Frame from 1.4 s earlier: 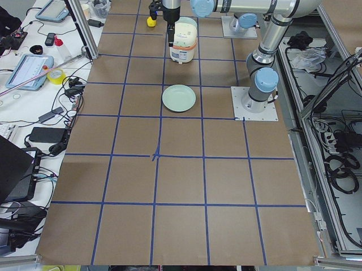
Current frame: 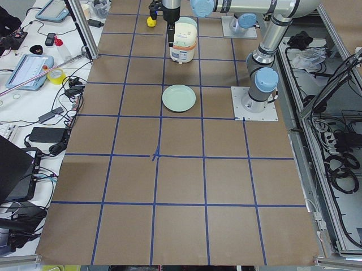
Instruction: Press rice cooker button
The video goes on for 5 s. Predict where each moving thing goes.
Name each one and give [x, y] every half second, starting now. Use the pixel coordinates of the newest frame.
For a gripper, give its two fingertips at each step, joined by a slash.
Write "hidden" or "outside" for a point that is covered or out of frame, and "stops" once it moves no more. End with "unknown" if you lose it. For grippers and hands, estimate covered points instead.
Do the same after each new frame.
right gripper: outside outside outside outside outside [183, 14]/[183, 13] [183, 17]/[183, 16] [183, 21]/[183, 20] [183, 24]/[183, 23] stops

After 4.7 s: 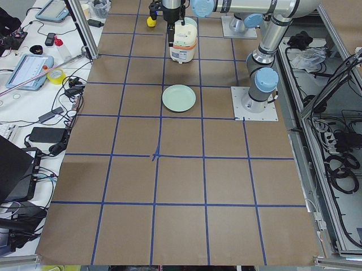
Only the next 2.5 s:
white rice cooker lid: [184, 33] [184, 33] [184, 31] [184, 26] stops

